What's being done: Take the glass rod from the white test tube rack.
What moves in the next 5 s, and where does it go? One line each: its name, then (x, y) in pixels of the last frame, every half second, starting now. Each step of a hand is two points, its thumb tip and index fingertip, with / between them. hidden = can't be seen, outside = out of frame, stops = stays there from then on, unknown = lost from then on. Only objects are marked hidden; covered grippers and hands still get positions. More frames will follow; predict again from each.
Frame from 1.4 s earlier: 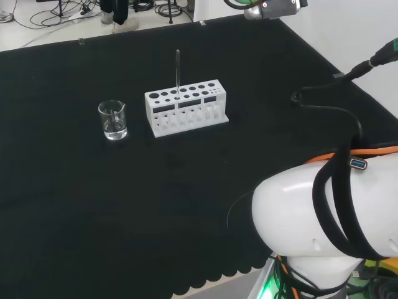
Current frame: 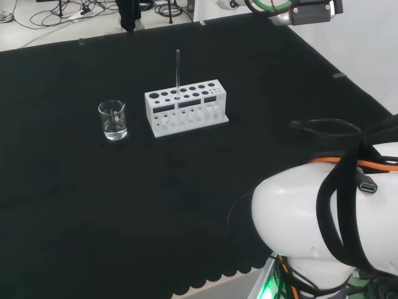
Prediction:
robot hand: (220, 4)/(217, 1) (221, 2)/(218, 0) (221, 1)/(219, 0) outside (192, 5)/(189, 2) (181, 16)/(178, 12) (174, 30)/(171, 25) (171, 40)/(168, 36) (164, 41)/(161, 36) (167, 48)/(164, 43) (168, 57)/(164, 52)

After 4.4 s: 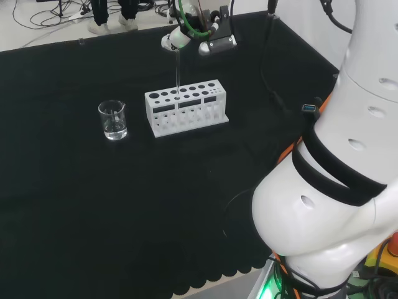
clear glass rod: (178, 86) (178, 86) (179, 86) (179, 86) (180, 86) (179, 86) (178, 86) (177, 85) (178, 77) (180, 59) (182, 42)
robot hand: (167, 47)/(164, 42) (168, 55)/(164, 50) (171, 62)/(167, 57) (175, 65)/(171, 61) (178, 67)/(174, 63) (180, 65)/(174, 63) (178, 62)/(172, 62) (176, 60)/(171, 60) (176, 51)/(171, 50) (179, 31)/(173, 30) (182, 13)/(175, 11)

